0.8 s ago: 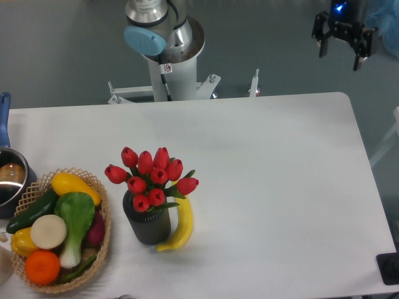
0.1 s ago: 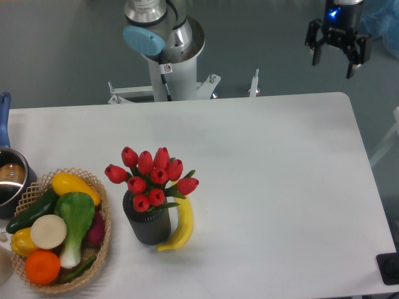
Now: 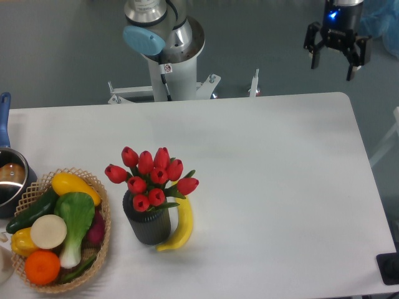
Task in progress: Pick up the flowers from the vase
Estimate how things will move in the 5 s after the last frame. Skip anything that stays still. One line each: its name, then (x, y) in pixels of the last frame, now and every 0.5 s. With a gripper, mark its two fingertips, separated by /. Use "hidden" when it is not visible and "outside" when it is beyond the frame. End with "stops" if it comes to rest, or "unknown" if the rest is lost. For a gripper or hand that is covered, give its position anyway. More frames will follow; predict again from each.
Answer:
gripper: (345, 80)/(313, 69) (348, 92)/(309, 86) (307, 120)/(271, 109) (280, 140)/(245, 124) (239, 156)/(207, 135) (208, 159)/(178, 135) (205, 165)/(176, 140) (193, 180)/(167, 154) (183, 197)/(158, 168) (178, 203)/(154, 173) (172, 207)/(149, 176)

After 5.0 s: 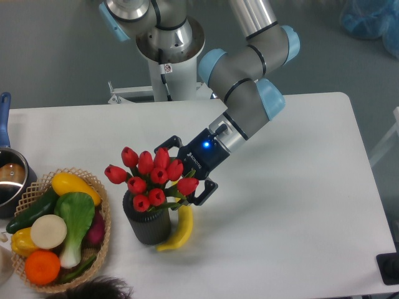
red tulip bouquet: (153, 179) (151, 182) (148, 187) (143, 191) (137, 188) (130, 176) (122, 158) (112, 137) (105, 120) (123, 111) (197, 110)
gripper: (172, 207)/(149, 176) (167, 214)/(145, 182) (162, 212)/(145, 187) (156, 209)/(143, 190) (153, 206)/(141, 188) (148, 197)/(136, 179) (140, 178)/(127, 160) (131, 161)/(117, 142) (127, 144)/(111, 123) (130, 138)/(113, 117) (215, 132)/(194, 115)

